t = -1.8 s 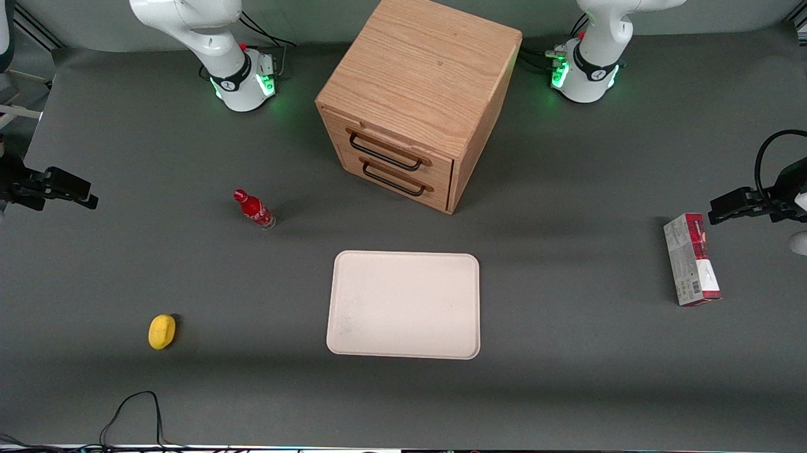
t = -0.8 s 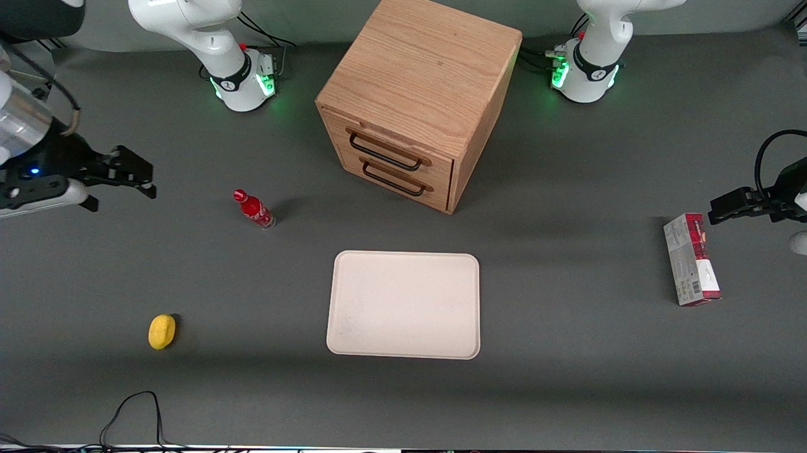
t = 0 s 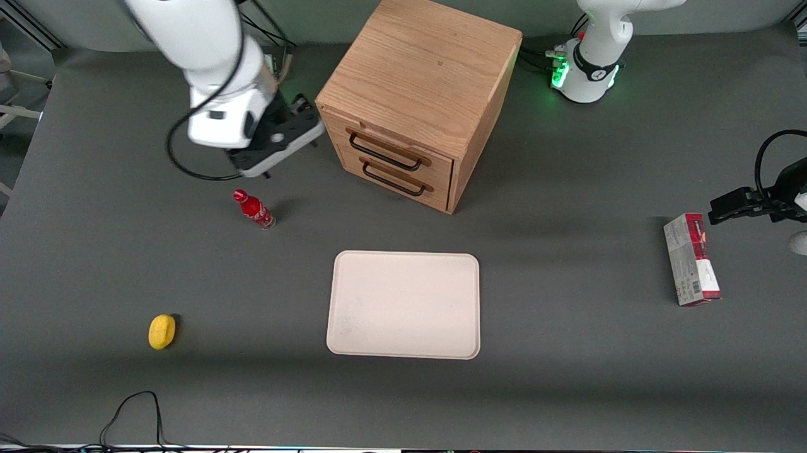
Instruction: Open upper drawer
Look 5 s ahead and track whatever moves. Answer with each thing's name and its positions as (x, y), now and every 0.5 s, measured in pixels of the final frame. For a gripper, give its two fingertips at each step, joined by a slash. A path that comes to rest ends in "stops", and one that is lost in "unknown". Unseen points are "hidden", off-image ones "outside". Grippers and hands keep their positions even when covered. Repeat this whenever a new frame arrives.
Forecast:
wooden upper drawer with black handle: (417, 104) (417, 104) (417, 104) (417, 104) (417, 104) (417, 104) (417, 104) (417, 104) (413, 111) (402, 130) (390, 151)
gripper: (269, 174)/(311, 145) (335, 166)/(366, 134) (348, 167)/(368, 129) (358, 160)/(377, 120) (360, 167)/(380, 128) (363, 180)/(382, 144) (363, 187)/(383, 152) (366, 193)/(384, 159) (363, 199)/(382, 165) (347, 220)/(369, 187) (334, 242)/(358, 209)

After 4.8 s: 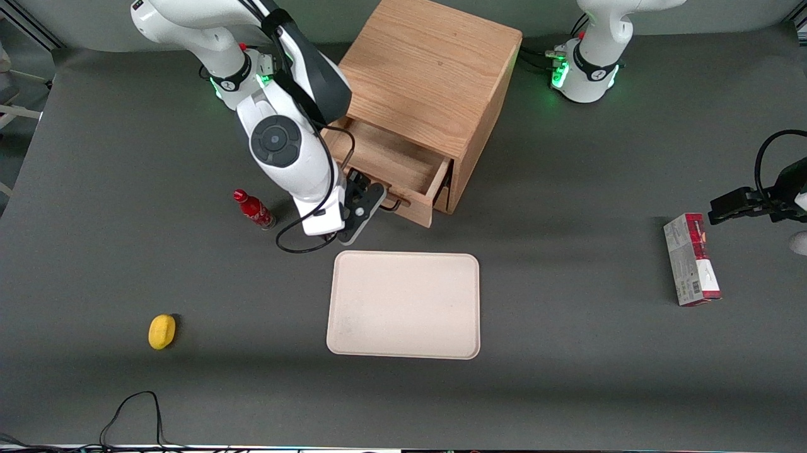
wooden upper drawer with black handle: (396, 141) (383, 163) (374, 178) (365, 194) stops
gripper: (340, 231)/(363, 199) (326, 257)/(351, 225) (314, 276)/(340, 244) (300, 292)/(329, 261) (293, 296)/(322, 265) (275, 298)/(307, 265) (202, 289)/(245, 254) (99, 265)/(152, 241) (47, 232)/(96, 219) (51, 222)/(101, 212) (52, 224)/(102, 214)

